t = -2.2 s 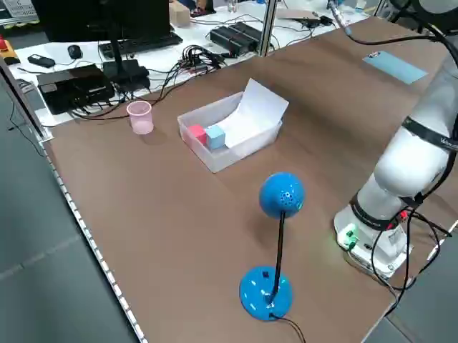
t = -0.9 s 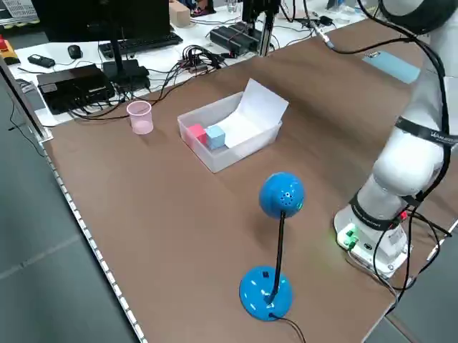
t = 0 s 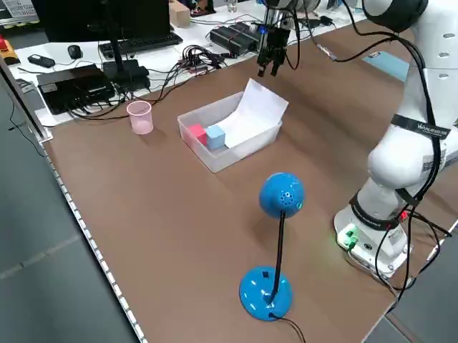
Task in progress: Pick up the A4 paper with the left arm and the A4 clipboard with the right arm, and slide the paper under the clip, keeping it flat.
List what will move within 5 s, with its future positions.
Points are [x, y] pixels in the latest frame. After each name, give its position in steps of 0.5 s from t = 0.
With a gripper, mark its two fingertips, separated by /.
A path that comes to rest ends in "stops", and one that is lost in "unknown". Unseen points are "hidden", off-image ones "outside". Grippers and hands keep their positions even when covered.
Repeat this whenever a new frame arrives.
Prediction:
white paper sheet: [250, 116] [250, 116] [250, 116] [250, 115] [251, 107] [253, 90] [256, 74] [264, 60] [273, 54] stops
robot's left gripper: [273, 76]/[261, 77] [271, 94]/[261, 94] [267, 102]/[262, 102] [263, 102]/[263, 102] [262, 91]/[262, 91] [262, 67]/[262, 67] [260, 43]/[260, 43] [269, 34]/[269, 34] [279, 28]/[279, 28] stops
robot's right gripper: outside [400, 16]/[385, 11] [390, 34]/[376, 29] [384, 47]/[371, 42] [382, 52]/[368, 47] [380, 54]/[368, 49] [379, 56]/[367, 51] stops

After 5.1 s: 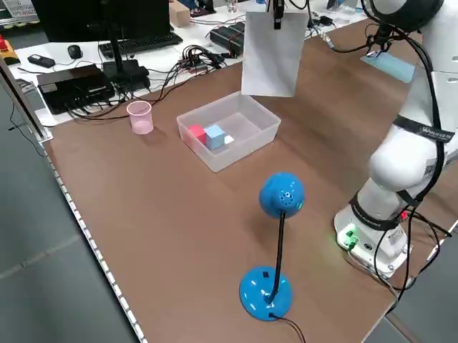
white paper sheet: [273, 54] [269, 54] [266, 53] [266, 51] [266, 49] [263, 48] [260, 47] [258, 48] [263, 49] [267, 51] [270, 52]
light blue clipboard: [393, 66] [394, 66] [395, 62] [393, 48] [391, 33] [383, 29] [370, 31] [359, 37] [348, 56] [338, 76] [333, 84]
robot's left gripper: [277, 28]/[277, 28] [272, 27]/[272, 27] [270, 27]/[271, 27] [270, 27]/[271, 27] [270, 25]/[270, 25] [270, 19]/[270, 19] [268, 19]/[268, 19] [262, 20]/[262, 20] [270, 20]/[270, 21] [274, 23]/[274, 24] [276, 26]/[276, 26]
robot's right gripper: [377, 57]/[368, 53] [374, 56]/[369, 54] [374, 55]/[369, 54] [372, 56]/[369, 55] [370, 48]/[369, 48] [360, 28]/[359, 27] [342, 25]/[342, 25] [326, 37]/[325, 36] [313, 57]/[312, 57] [308, 69]/[307, 68] [306, 69]/[305, 68]

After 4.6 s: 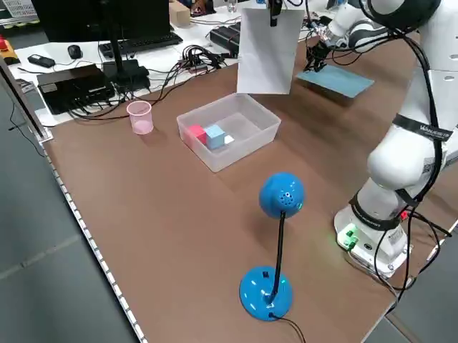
white paper sheet: [268, 51] [270, 52] [273, 53] [274, 53] [274, 53] [274, 53] [276, 52] [280, 50] [290, 45] [306, 49] [324, 57]
light blue clipboard: [336, 80] [333, 85] [330, 90] [329, 92] stops
robot's left gripper: [273, 24]/[273, 25] [278, 26]/[278, 26] [278, 27]/[278, 27] [278, 27]/[278, 27] [279, 27]/[279, 27] [279, 27]/[279, 27] [280, 29]/[280, 29] [286, 21]/[286, 22] [294, 18]/[294, 18] [315, 24]/[315, 24] [331, 31]/[332, 31]
robot's right gripper: [307, 69]/[306, 68] [306, 70]/[305, 69] [304, 75]/[303, 73] [305, 77]/[301, 71] [309, 79]/[300, 66] [311, 80]/[302, 68] [315, 81]/[305, 69] [324, 55]/[312, 45] [351, 12]/[335, 7] outside outside

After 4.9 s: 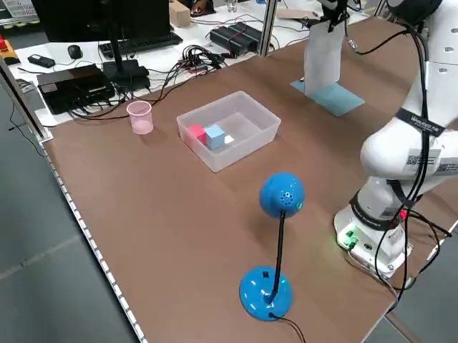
white paper sheet: [323, 56] [328, 61] [329, 64] [324, 66] [317, 58] [312, 51] [318, 58] [323, 65] [326, 71] [329, 78] [329, 81]
robot's left gripper: [329, 30]/[329, 31] [337, 32]/[337, 32] [340, 40]/[340, 41] [340, 44]/[340, 44] [330, 32]/[330, 32] [320, 22]/[320, 22] [326, 36]/[326, 36] [339, 56]/[339, 56] [340, 67]/[340, 67] [349, 70]/[349, 70] [355, 81]/[356, 81]

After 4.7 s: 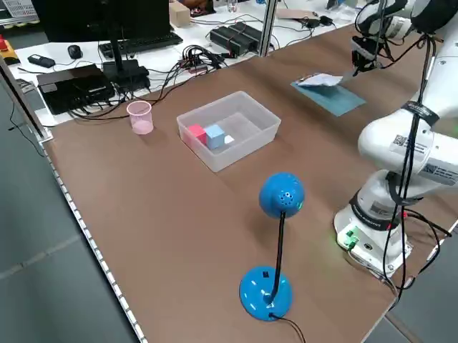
white paper sheet: [330, 80] [329, 82] [328, 83] [327, 84] [327, 84] [326, 84] [326, 87] [329, 93] [331, 96] stops
robot's left gripper: [353, 75]/[353, 75] [355, 82]/[355, 82] [350, 81]/[350, 81] [348, 78]/[349, 78] [348, 78]/[348, 78] [347, 77]/[347, 77] [345, 75]/[349, 78] [342, 65]/[356, 76] [339, 41]/[354, 53] [325, 33]/[336, 46] [303, 20]/[310, 32]

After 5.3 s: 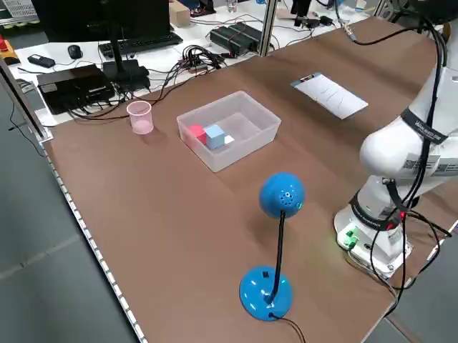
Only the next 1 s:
robot's left gripper: [293, 14]/[296, 25] [283, 6]/[271, 14] [273, 5]/[253, 11]

